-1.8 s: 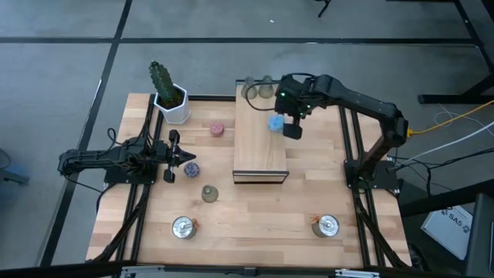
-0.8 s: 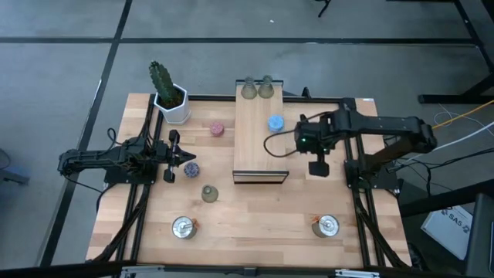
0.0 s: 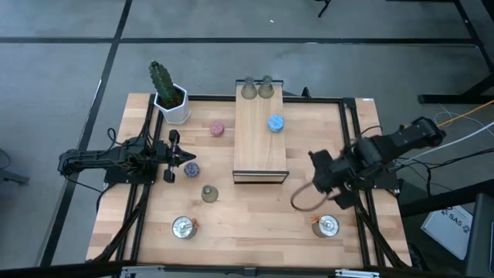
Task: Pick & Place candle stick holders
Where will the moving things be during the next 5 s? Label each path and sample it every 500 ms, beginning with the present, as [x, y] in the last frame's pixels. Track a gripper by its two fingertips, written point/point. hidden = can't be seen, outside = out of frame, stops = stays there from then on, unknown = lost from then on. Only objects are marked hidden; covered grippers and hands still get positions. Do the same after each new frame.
robot's right gripper: [327, 199]/[315, 177] [337, 222]/[322, 201] [335, 233]/[322, 212] [335, 236]/[326, 213] [335, 235]/[327, 213] [334, 238]/[323, 217] [332, 239]/[322, 218] [330, 238]/[320, 216] stops

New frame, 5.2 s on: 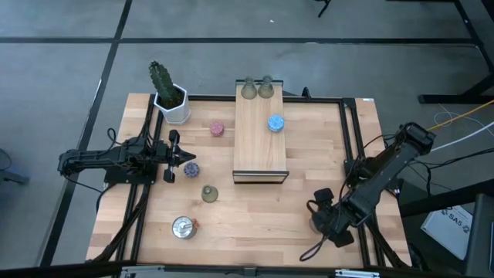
glass candle holder with silver top: [322, 222] [319, 209] [316, 196] [315, 188] [314, 184] [308, 169] [305, 152] [301, 140] [288, 137] [279, 140] [276, 144]
robot's right gripper: [327, 232]/[319, 212] [324, 219]/[318, 198] [321, 205]/[316, 184] [320, 195]/[316, 174] [320, 193]/[316, 172] [312, 176]/[309, 155] [308, 158]/[309, 137] [303, 148]/[307, 128] [288, 142]/[292, 123] [277, 146]/[281, 126] [277, 148]/[281, 128]

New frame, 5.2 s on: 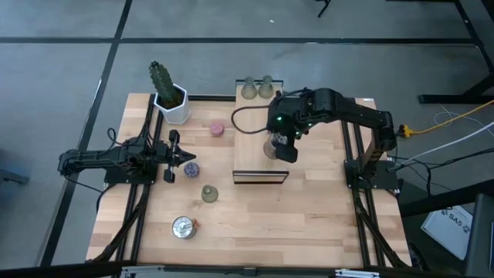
glass candle holder with silver top: [276, 146] [274, 153] [274, 155] stops
robot's right gripper: [276, 151]/[279, 132] [274, 160]/[276, 140] [274, 160]/[276, 140] [276, 161]/[278, 142] [275, 162]/[277, 142] [274, 163]/[276, 144] [275, 160]/[277, 141] [276, 161]/[278, 142] [276, 165]/[278, 145] stops

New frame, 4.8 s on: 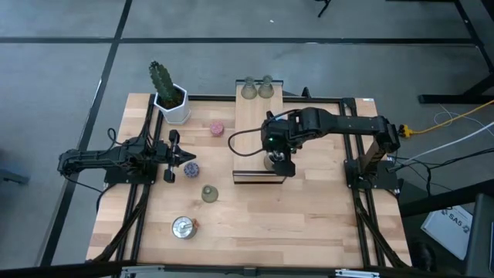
robot's right gripper: [275, 166]/[276, 146] [276, 167]/[277, 147] [276, 167]/[277, 147] [276, 167]/[277, 146] [276, 166]/[277, 145] [275, 165]/[276, 144] [276, 161]/[277, 140] [278, 154]/[280, 131] [289, 139]/[293, 117] [301, 140]/[306, 119] [309, 147]/[314, 128]

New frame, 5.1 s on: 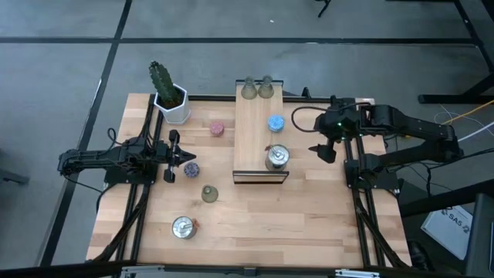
robot's right gripper: [309, 148]/[314, 129] [305, 154]/[310, 135] [306, 158]/[310, 139] [302, 161]/[305, 143] [304, 168]/[304, 155] [301, 171]/[300, 164] [300, 169]/[300, 166] [302, 168]/[302, 167] [305, 166]/[305, 166] [309, 163]/[309, 163] [311, 162]/[311, 162]

